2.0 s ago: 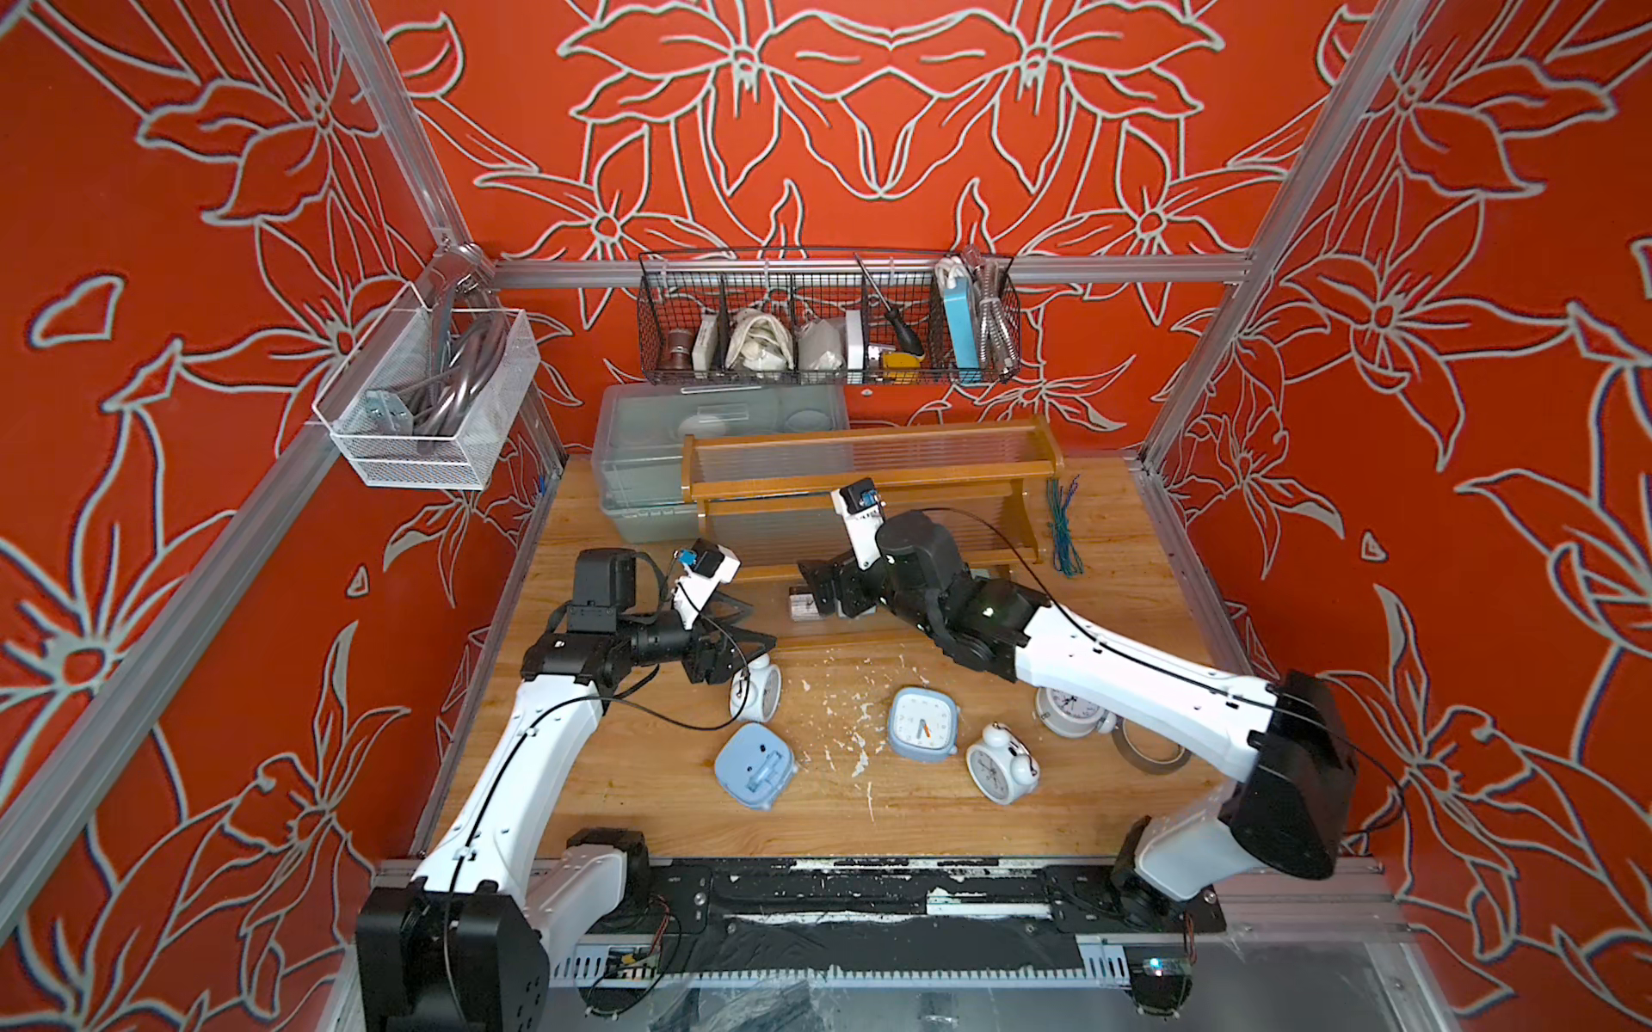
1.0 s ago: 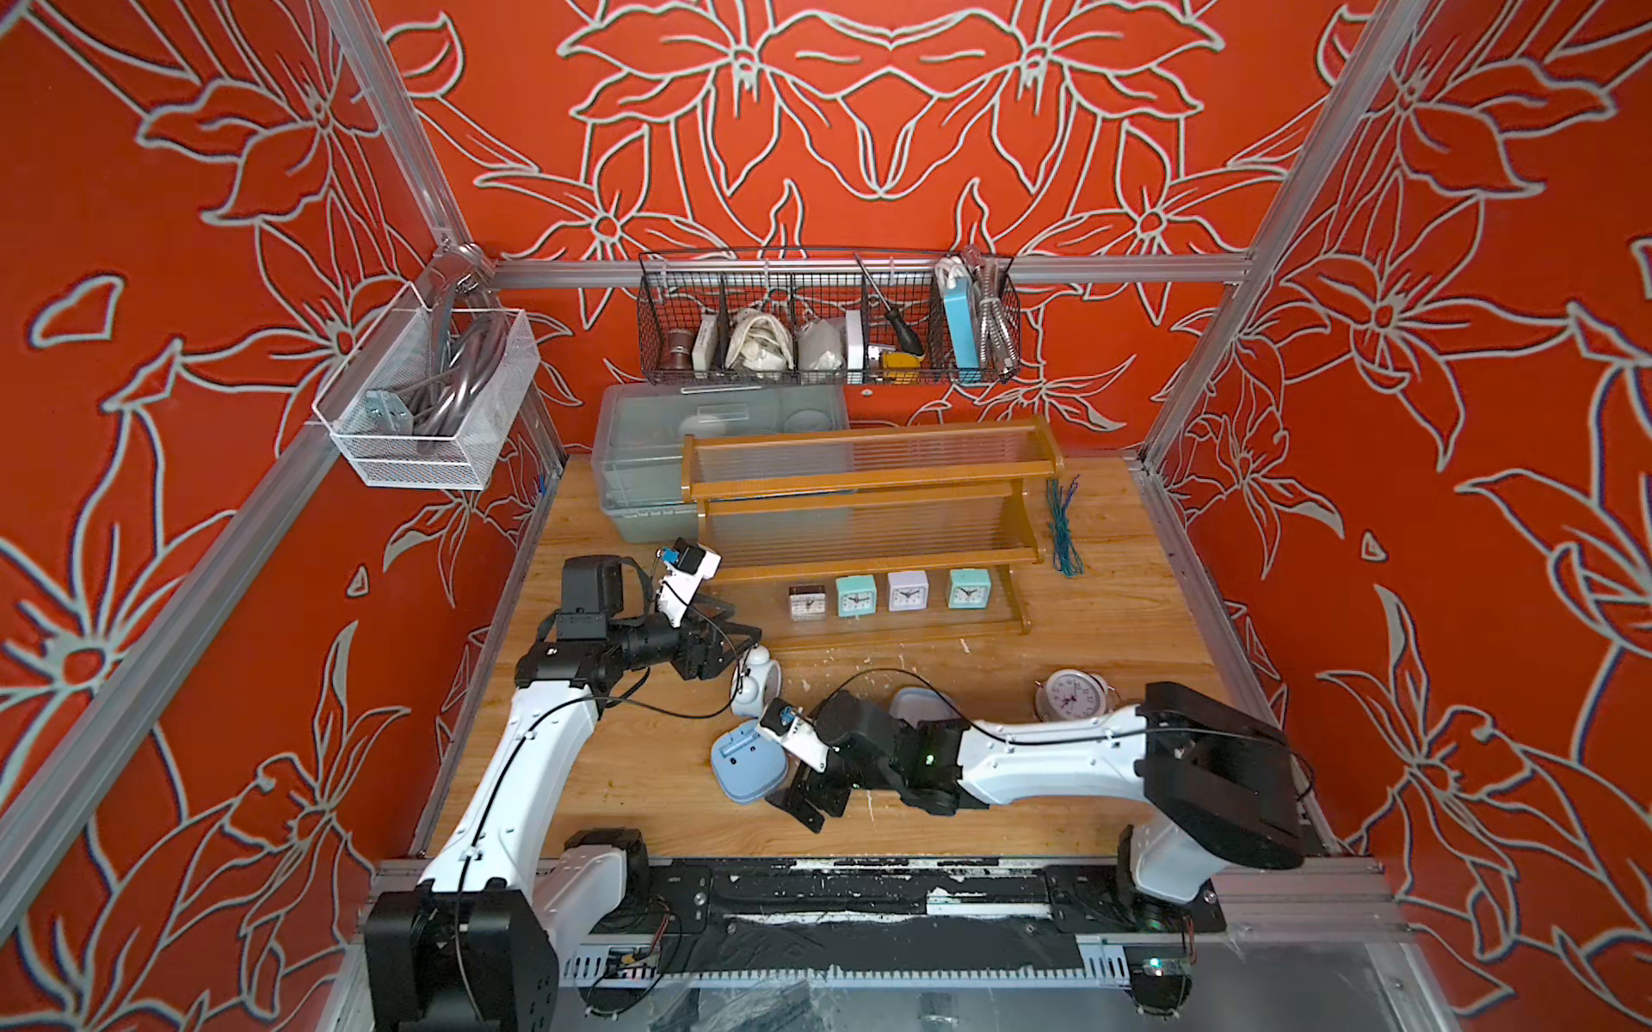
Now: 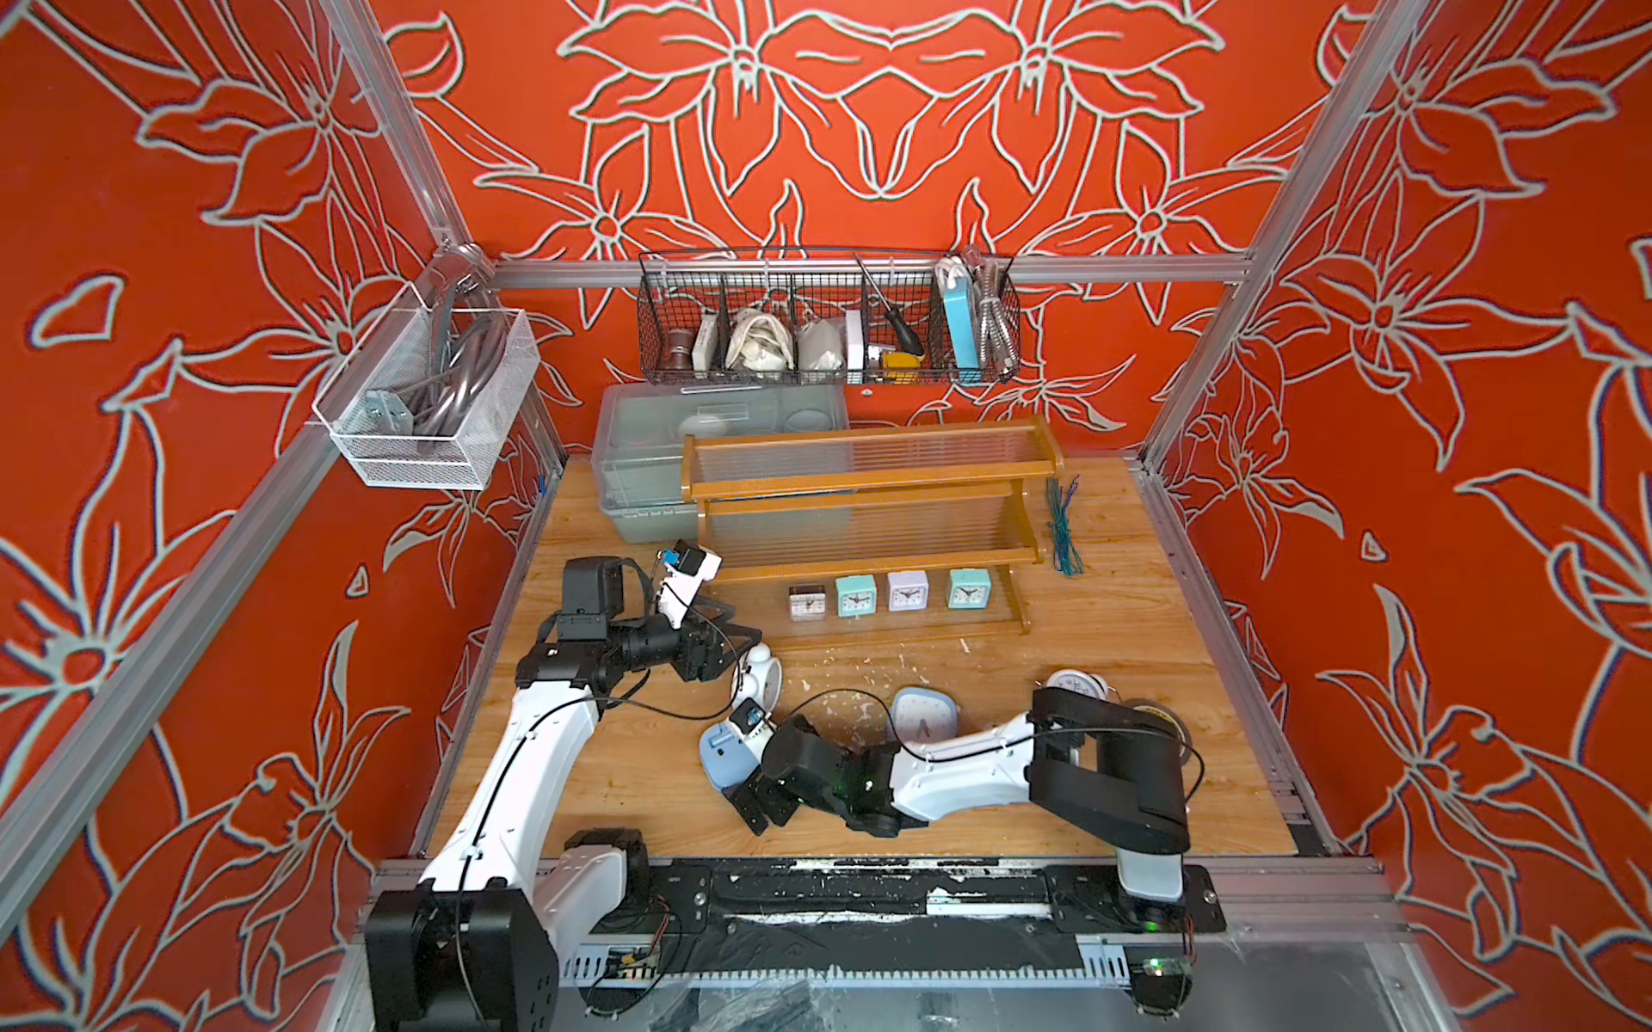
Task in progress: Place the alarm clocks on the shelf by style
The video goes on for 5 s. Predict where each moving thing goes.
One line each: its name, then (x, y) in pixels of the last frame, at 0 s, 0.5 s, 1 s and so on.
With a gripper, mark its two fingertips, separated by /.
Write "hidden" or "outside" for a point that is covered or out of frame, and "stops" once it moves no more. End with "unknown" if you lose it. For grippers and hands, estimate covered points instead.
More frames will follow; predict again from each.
light blue square alarm clock: (736, 756) (736, 755) (736, 753) (736, 753) (736, 754) (738, 756) (741, 756) (751, 762) (773, 765) (798, 766) (799, 777)
robot's left gripper: (733, 612)/(758, 635) (728, 654)/(749, 693) (711, 711)/(728, 747) (705, 715)/(722, 745) (717, 721)/(739, 781) (721, 726)/(742, 789) (728, 730)/(744, 788) (736, 739)/(745, 801) (779, 734)/(780, 783) (793, 744)/(790, 782) (793, 750)/(788, 789)
robot's right gripper: (725, 791)/(770, 738) (745, 800)/(786, 741) (774, 805)/(813, 745) (776, 804)/(816, 745) (775, 803)/(815, 744) (778, 804)/(818, 746) (777, 803)/(818, 745) (806, 783)/(836, 719) (856, 794)/(858, 709) (849, 798)/(837, 717) (823, 792)/(808, 741)

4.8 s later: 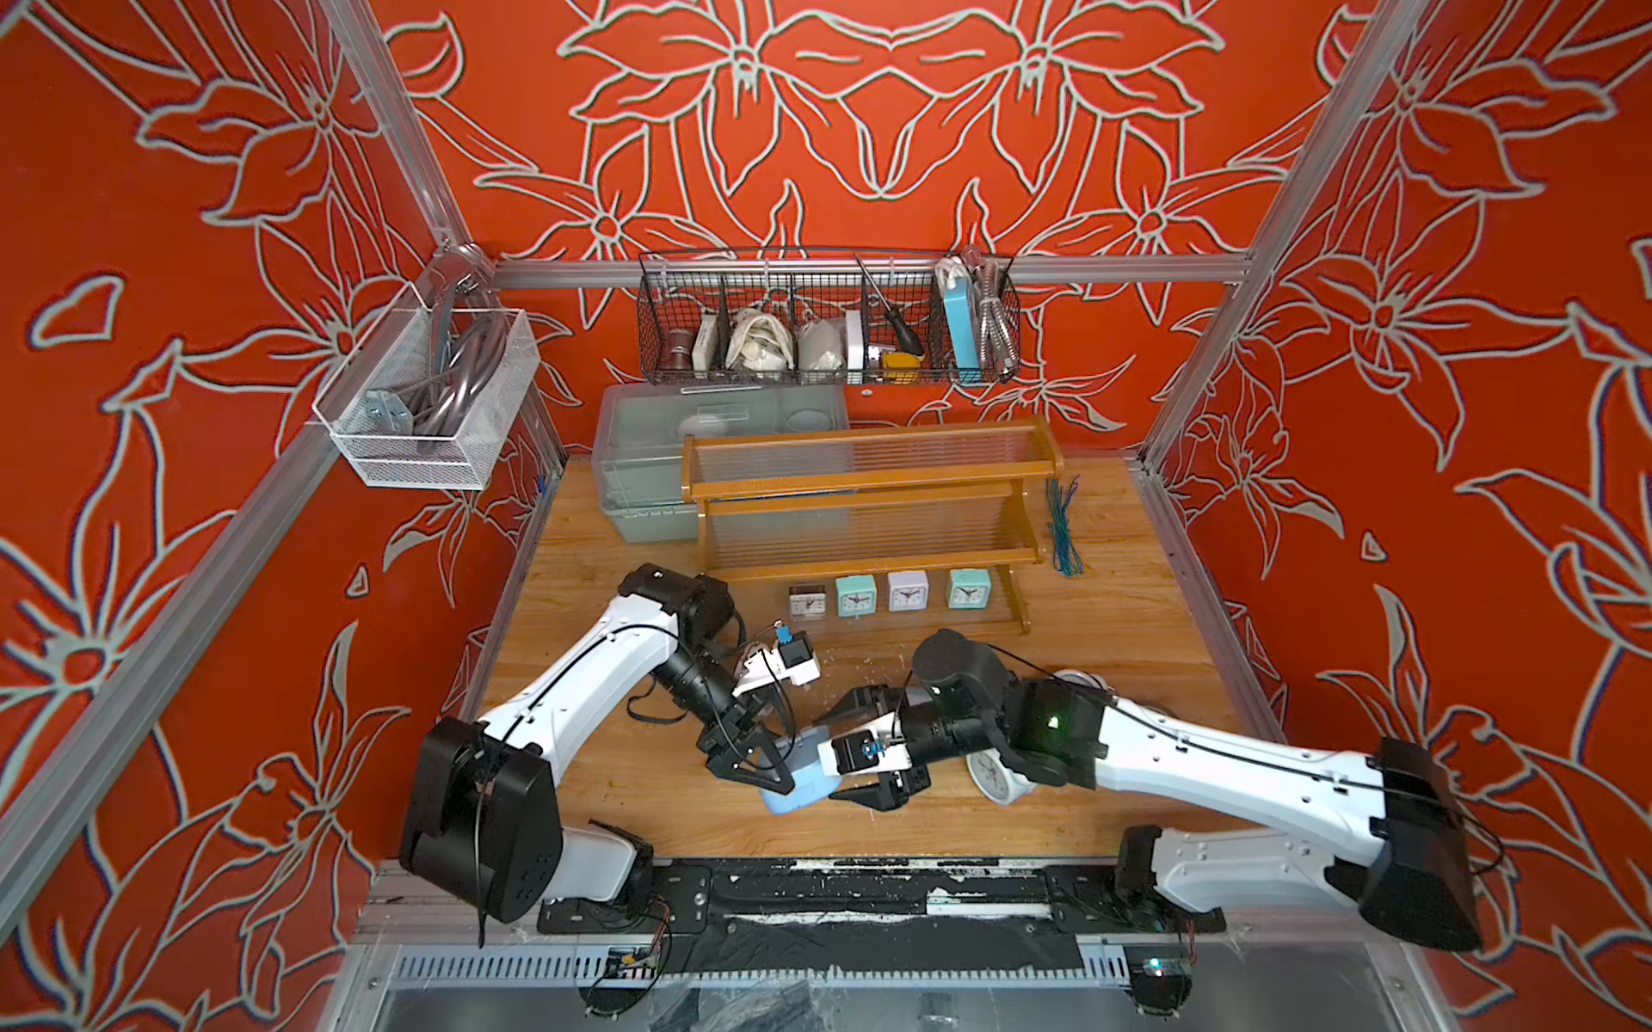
light blue square alarm clock: (800, 771) (798, 784) (860, 777) (861, 770) (863, 764) (865, 758) (867, 754) (888, 728) (867, 707) (854, 699) (854, 719)
robot's left gripper: (794, 748)/(789, 787) (792, 755)/(787, 791) (783, 673)/(786, 738) (786, 673)/(790, 734) (785, 678)/(794, 733) (782, 673)/(796, 725) (781, 677)/(795, 729) (781, 677)/(795, 730) (796, 686)/(802, 743) (800, 680)/(806, 734) (801, 675)/(807, 730)
robot's right gripper: (831, 795)/(815, 727) (826, 795)/(811, 747) (849, 716)/(850, 700) (858, 721)/(867, 698) (858, 732)/(912, 705) (831, 752)/(891, 727) (845, 741)/(876, 727) (877, 717)/(902, 704) (870, 698)/(886, 682) stops

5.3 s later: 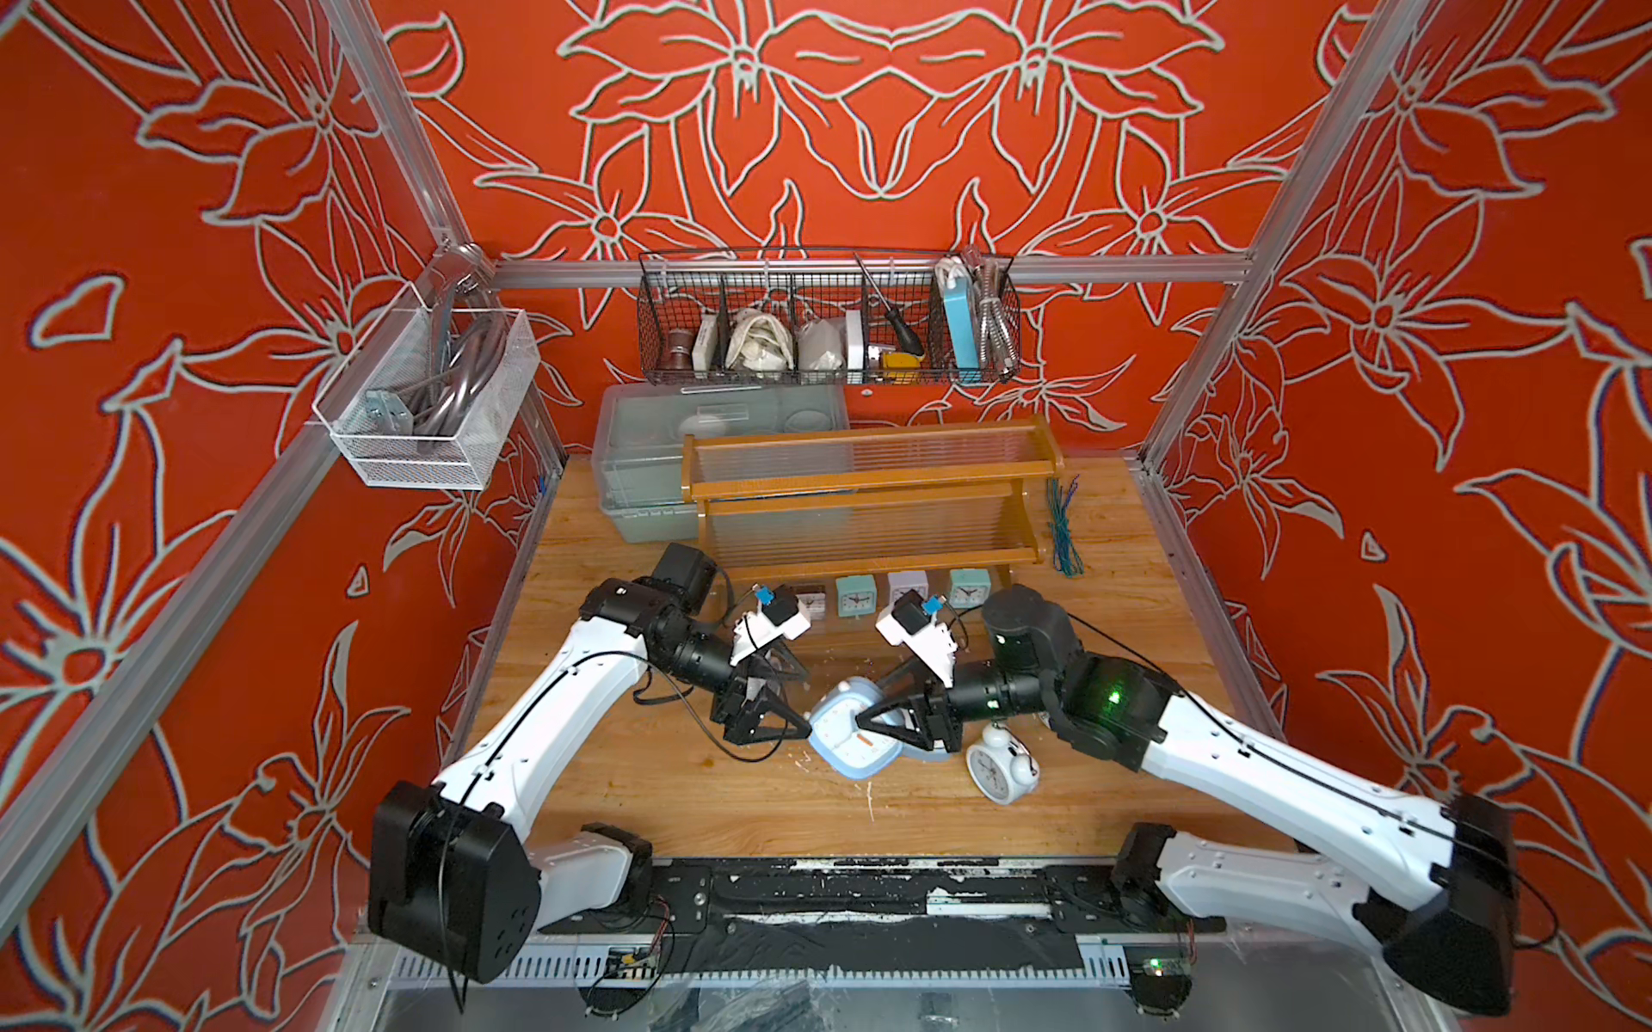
light blue square alarm clock: (854, 730) (842, 748) (840, 741) (834, 694) (822, 613) (818, 573) (815, 564) (812, 559) (823, 559) (826, 559) (806, 561)
robot's left gripper: (807, 679)/(808, 731) (821, 705)/(817, 755) (824, 720)/(823, 743) (817, 683)/(820, 700) (805, 600)/(812, 602) (802, 581)/(808, 577) (800, 576)/(805, 567) (798, 573)/(803, 566) (774, 581)/(791, 590) (754, 605)/(767, 628) (739, 593)/(755, 617)
robot's right gripper: (857, 721)/(864, 698) (843, 738)/(845, 714) (837, 732)/(840, 708) (851, 717)/(875, 672) (846, 616)/(877, 611) (849, 583)/(860, 605) (827, 579)/(828, 595) (826, 573)/(827, 583) (840, 562)/(854, 551) (841, 569)/(848, 549) (820, 561)/(825, 541)

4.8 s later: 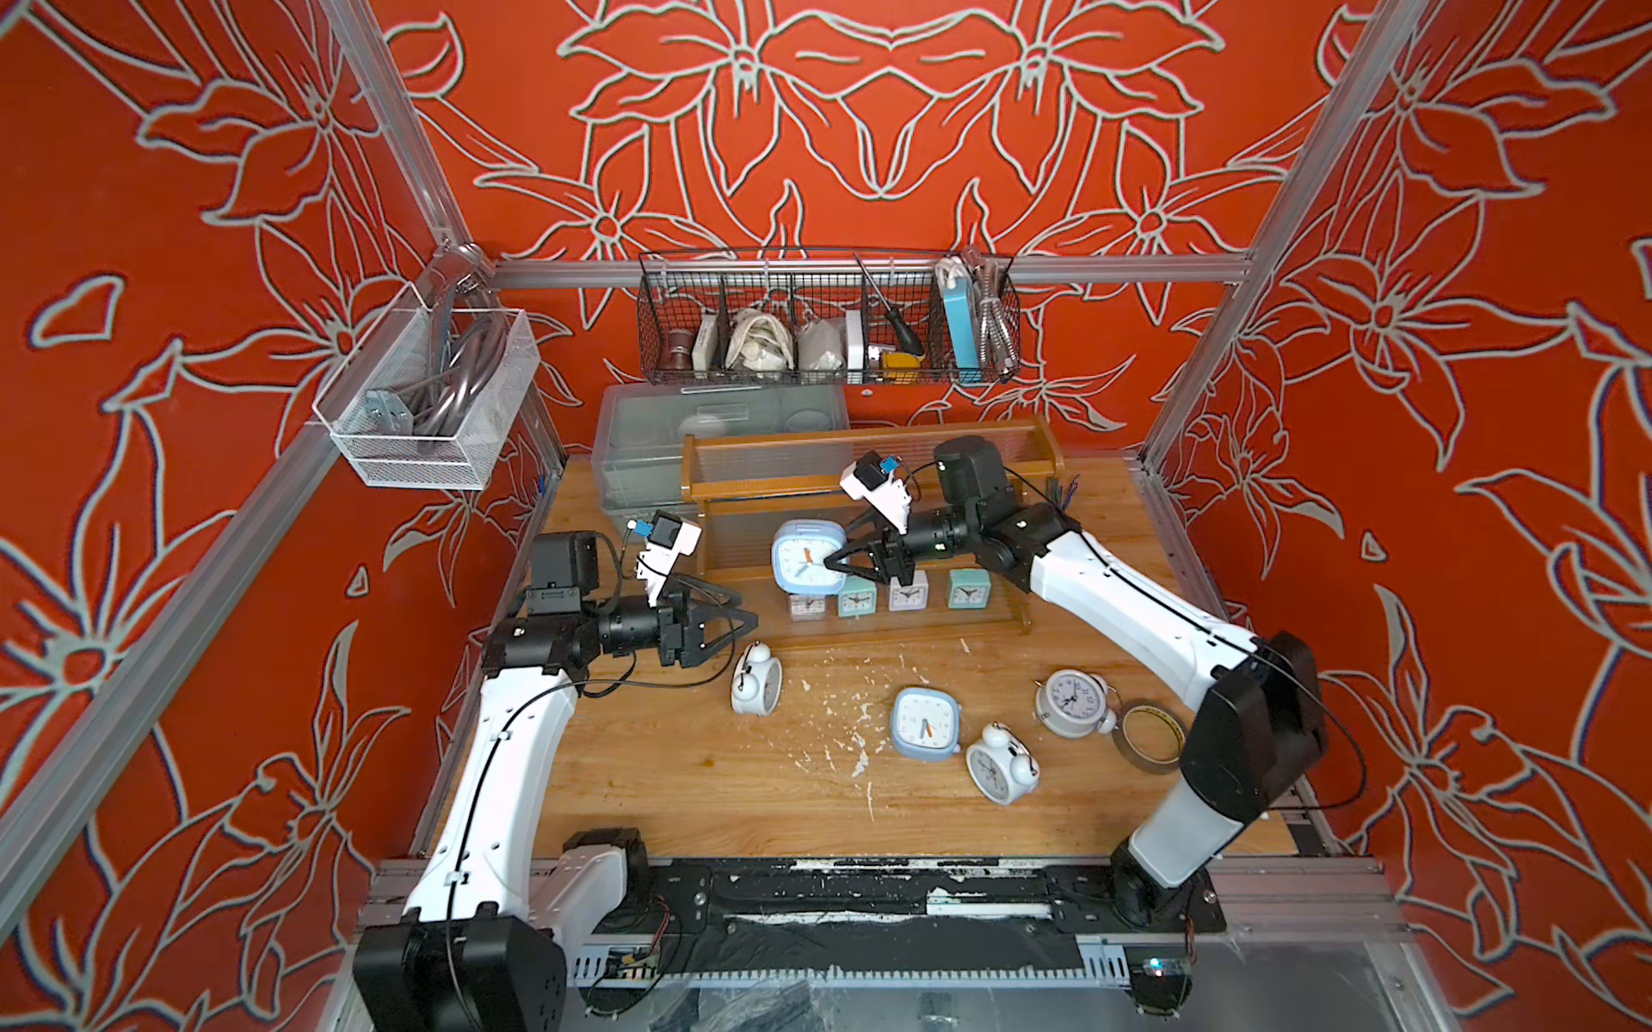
robot's left gripper: (741, 599)/(755, 620) (738, 577)/(756, 602) (771, 583)/(784, 607) (775, 590)/(783, 604) (774, 582)/(783, 594) (772, 582)/(782, 594) (766, 580)/(777, 593) (774, 589)/(782, 604) (772, 587)/(786, 613) (718, 565)/(744, 589) (710, 562)/(737, 583)
robot's right gripper: (827, 561)/(832, 541) (818, 567)/(820, 549) (817, 572)/(815, 554) (819, 583)/(816, 561) (819, 590)/(828, 566) (810, 582)/(823, 562) (814, 579)/(820, 568) (801, 593)/(808, 567) (809, 591)/(811, 571) (820, 556)/(832, 541) (811, 538)/(823, 523)

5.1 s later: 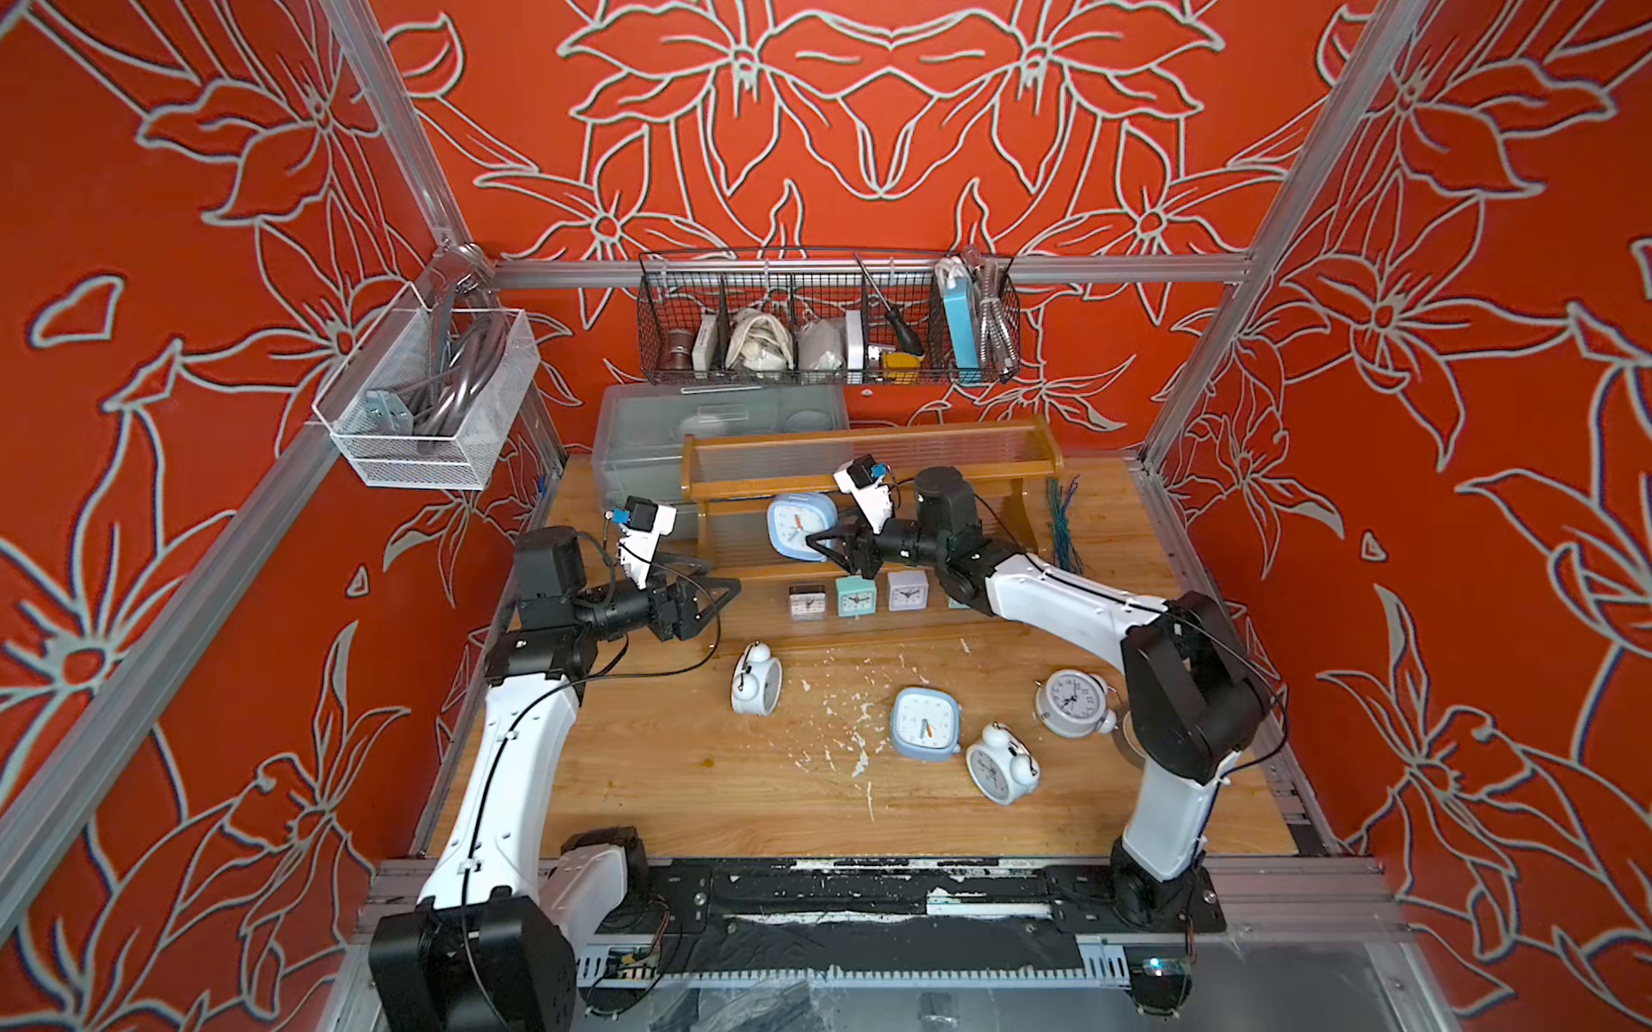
robot's right gripper: (809, 538)/(822, 522) (808, 536)/(821, 520) (812, 540)/(827, 524) (813, 541)/(829, 526) (812, 540)/(833, 523) (817, 539)/(835, 523) (820, 544)/(844, 523) (827, 548)/(853, 526) (839, 552)/(865, 533) (843, 550)/(868, 533) (854, 566)/(887, 544)

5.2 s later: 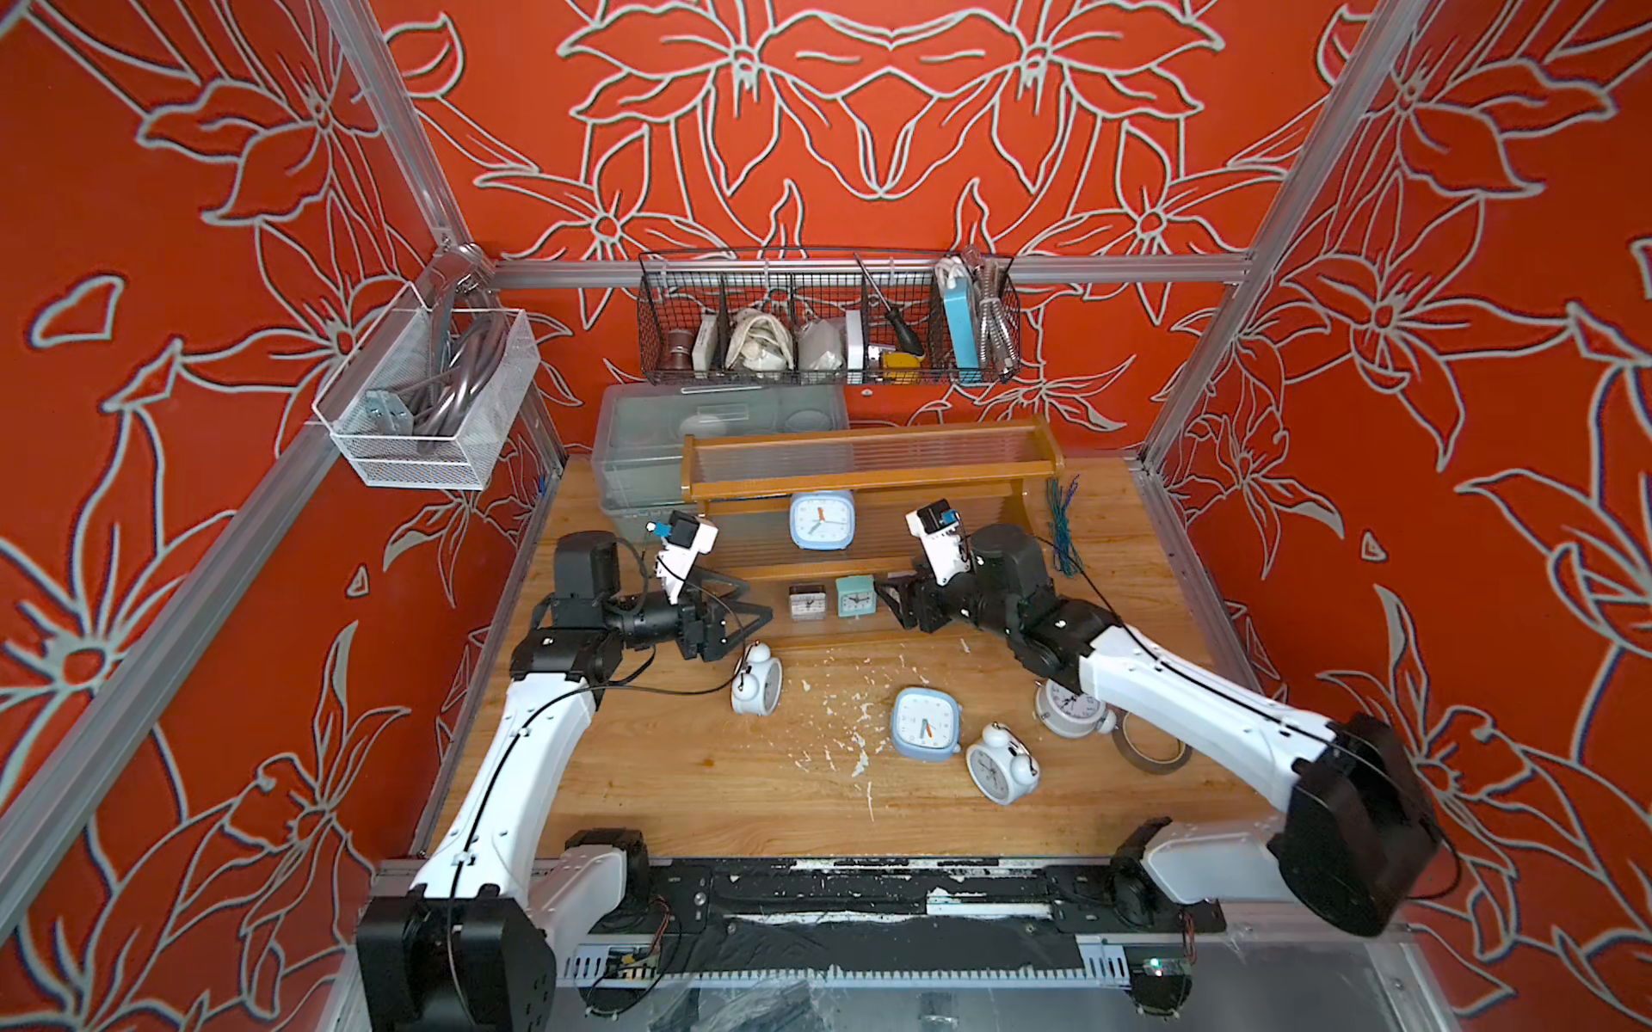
robot's left gripper: (748, 587)/(770, 614) (844, 651)/(866, 694) (887, 678)/(908, 737) (895, 679)/(918, 735) (883, 681)/(905, 739) (863, 686)/(885, 743) (848, 686)/(872, 740) stops
robot's right gripper: (875, 585)/(911, 565) (951, 660)/(995, 644) (978, 685)/(1023, 670) (969, 700)/(1011, 692) (936, 714)/(983, 712) (927, 710)/(967, 710) (911, 717)/(945, 717) (911, 714)/(931, 714) stops

